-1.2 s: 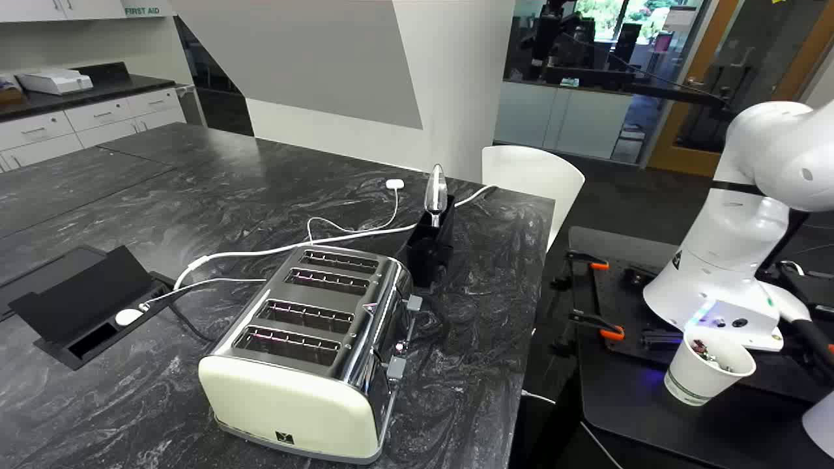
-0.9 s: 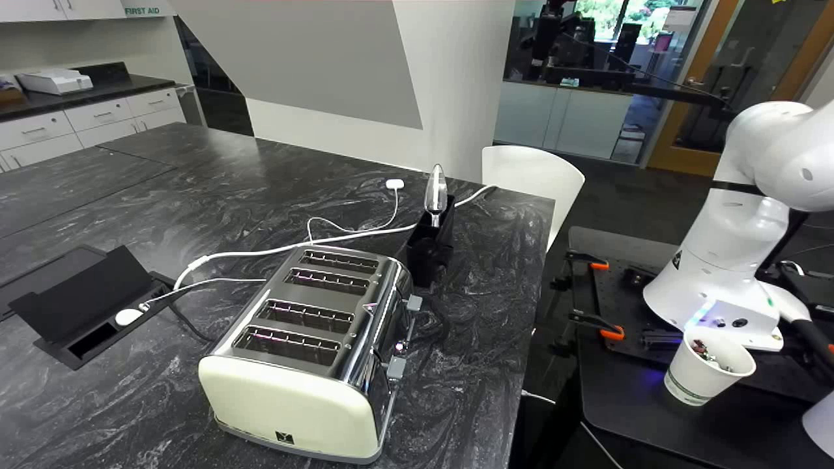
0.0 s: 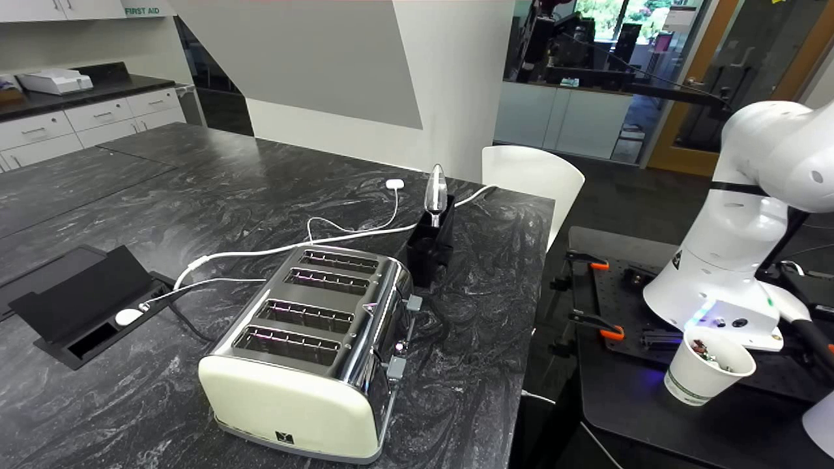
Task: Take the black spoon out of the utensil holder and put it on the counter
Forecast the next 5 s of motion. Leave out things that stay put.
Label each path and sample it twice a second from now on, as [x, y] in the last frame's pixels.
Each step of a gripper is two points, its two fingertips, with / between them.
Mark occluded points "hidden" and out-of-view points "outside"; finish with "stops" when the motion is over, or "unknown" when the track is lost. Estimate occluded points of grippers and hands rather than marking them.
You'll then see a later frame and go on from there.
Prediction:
gripper: [520, 58]/[520, 80] [482, 93]/[499, 117] [473, 127]/[501, 151] [456, 136]/[490, 164] [436, 191]/[477, 214] [436, 215]/[479, 227] [438, 221]/[481, 231] [430, 222]/[471, 228] [418, 236]/[459, 241] [410, 241]/[451, 247] [409, 249]/[443, 254]

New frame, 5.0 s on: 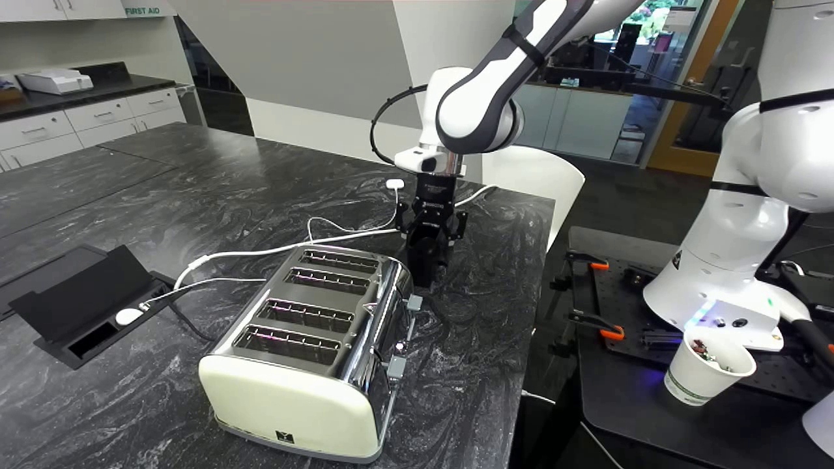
black spoon: [427, 238] [425, 237] [422, 236] [426, 202] [445, 179] [476, 205] [492, 241] [493, 265] [489, 281] stops
gripper: [409, 249]/[443, 254] [419, 255]/[430, 257] [417, 248]/[423, 249] [414, 216]/[421, 218] [436, 188]/[444, 190] [475, 209]/[482, 210] [492, 248]/[498, 250] [494, 270]/[500, 272] [488, 283]/[494, 285] [472, 276]/[495, 284] [460, 220]/[496, 234]

